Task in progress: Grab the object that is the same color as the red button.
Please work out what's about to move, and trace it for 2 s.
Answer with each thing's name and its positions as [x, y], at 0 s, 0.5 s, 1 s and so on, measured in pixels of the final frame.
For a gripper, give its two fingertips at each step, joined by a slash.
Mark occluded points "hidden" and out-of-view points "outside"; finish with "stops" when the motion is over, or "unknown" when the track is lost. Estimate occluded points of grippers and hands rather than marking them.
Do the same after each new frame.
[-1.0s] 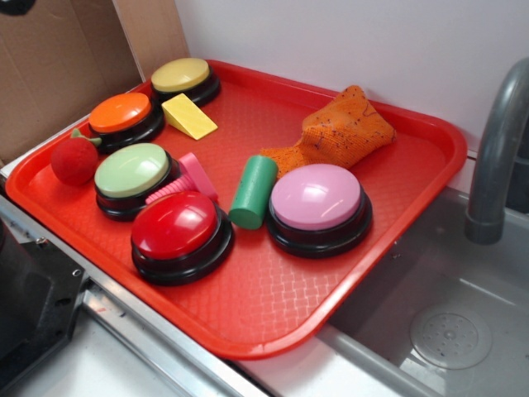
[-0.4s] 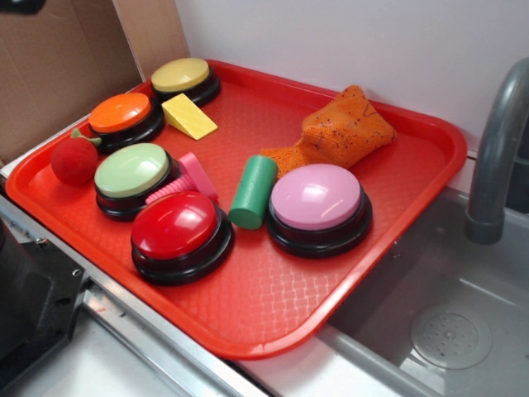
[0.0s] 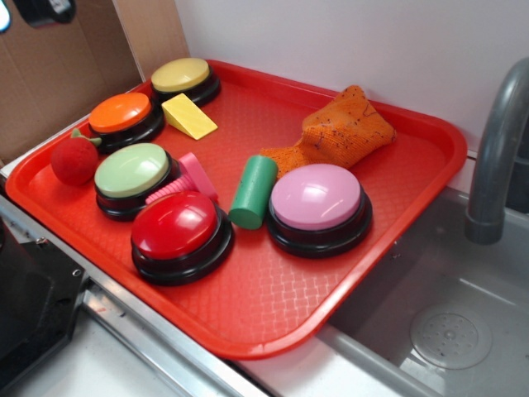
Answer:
robot's right gripper: [5, 26]/[58, 19] [13, 81]/[73, 69] [18, 129]/[79, 116] [49, 164]/[104, 151] [58, 167]/[98, 158]

